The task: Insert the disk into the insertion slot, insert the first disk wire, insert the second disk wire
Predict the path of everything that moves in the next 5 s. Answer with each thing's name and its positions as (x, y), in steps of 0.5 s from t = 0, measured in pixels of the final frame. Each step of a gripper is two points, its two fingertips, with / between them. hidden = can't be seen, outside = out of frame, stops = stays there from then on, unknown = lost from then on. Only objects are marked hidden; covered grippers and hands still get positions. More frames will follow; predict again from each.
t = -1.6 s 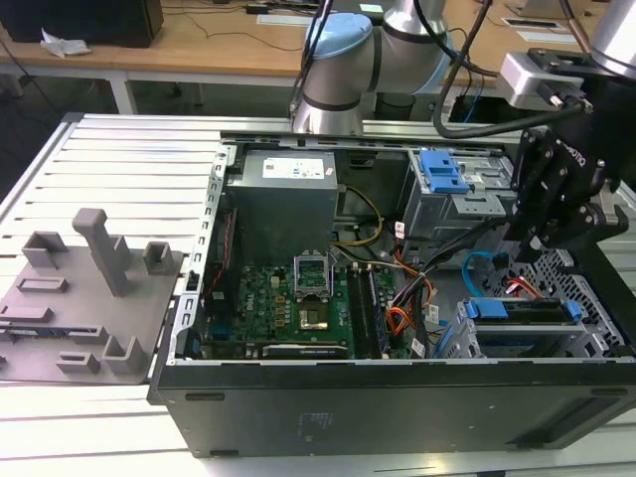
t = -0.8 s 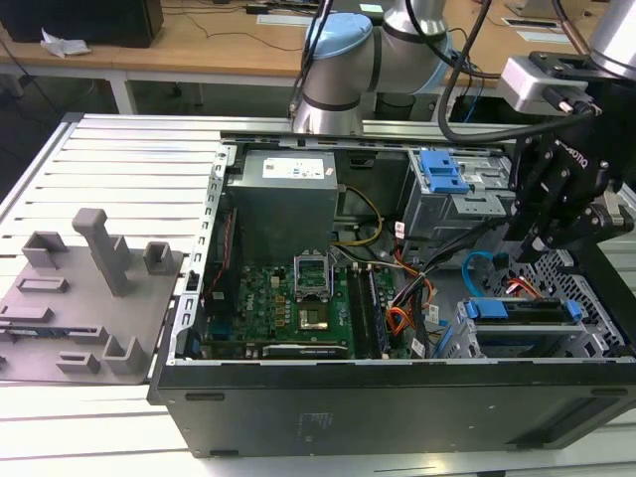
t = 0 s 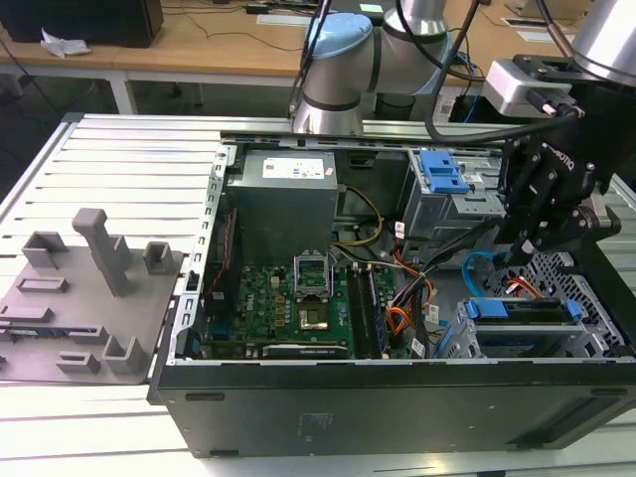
gripper: (505, 238)/(517, 256) (499, 240)/(512, 259) (490, 244)/(503, 263) (491, 245)/(504, 263) (495, 251)/(500, 258) (496, 252)/(499, 257) (497, 252)/(500, 257) (498, 252)/(501, 257) (499, 255)/(503, 260) (503, 264)/(507, 269) (509, 274)/(512, 279)

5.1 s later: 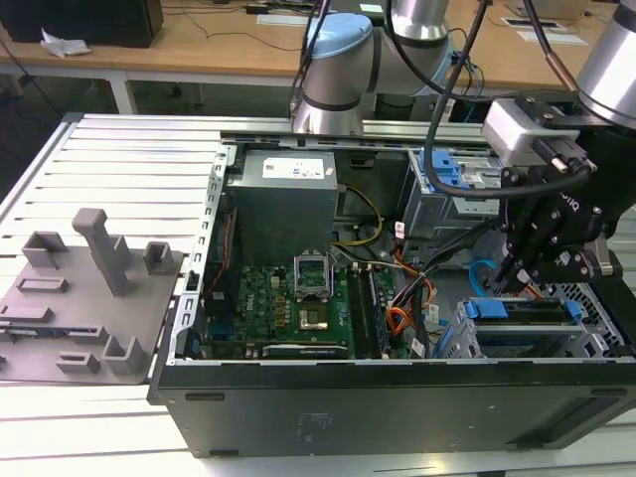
blue SATA cable: (488, 275) (491, 275) (494, 276) (498, 276) (500, 277) stops
gripper: (509, 274)/(512, 279) (513, 275)/(516, 280) (516, 275)/(519, 280) (524, 282)/(527, 287) (526, 285)/(529, 290) (527, 288)/(530, 294) (527, 292)/(530, 297) (527, 294)/(530, 299) (527, 289)/(533, 300) (539, 275)/(544, 283) (549, 269)/(549, 269)

